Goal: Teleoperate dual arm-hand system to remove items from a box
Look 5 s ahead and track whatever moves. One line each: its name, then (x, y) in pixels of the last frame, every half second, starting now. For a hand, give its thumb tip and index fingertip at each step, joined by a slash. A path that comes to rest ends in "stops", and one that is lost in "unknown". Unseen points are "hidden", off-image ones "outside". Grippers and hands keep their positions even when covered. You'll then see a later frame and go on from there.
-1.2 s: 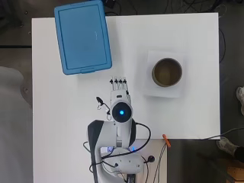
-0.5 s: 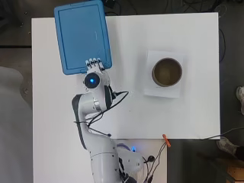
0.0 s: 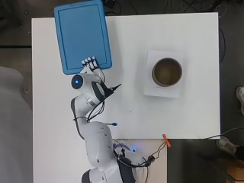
blue plastic lid: (83, 37) (83, 37) (78, 32) (67, 77) (57, 122) (47, 167) (54, 169) (62, 171) (65, 172) stops
clear plastic box: (83, 39) (83, 39) (81, 38) (80, 40) (78, 42) (76, 44) stops
red and white snack packet: hidden hidden hidden hidden hidden (83, 50) hidden hidden (83, 50) (104, 65) (125, 79)
five-fingered robot hand: (84, 74)/(83, 62) (82, 72)/(78, 63) (75, 62)/(71, 53) (69, 90)/(62, 82) (64, 119)/(52, 110) (58, 147)/(42, 139) (64, 107)/(57, 99) (69, 67)/(72, 59) (76, 51)/(80, 42) (101, 66)/(103, 56) (134, 79)/(134, 68)

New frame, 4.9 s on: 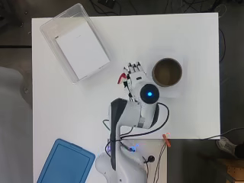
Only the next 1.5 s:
red and white snack packet: (125, 79) hidden (163, 61) hidden
five-fingered robot hand: (125, 81)/(125, 70) (166, 69)/(167, 60) (162, 64)/(163, 55) (154, 66)/(164, 49)

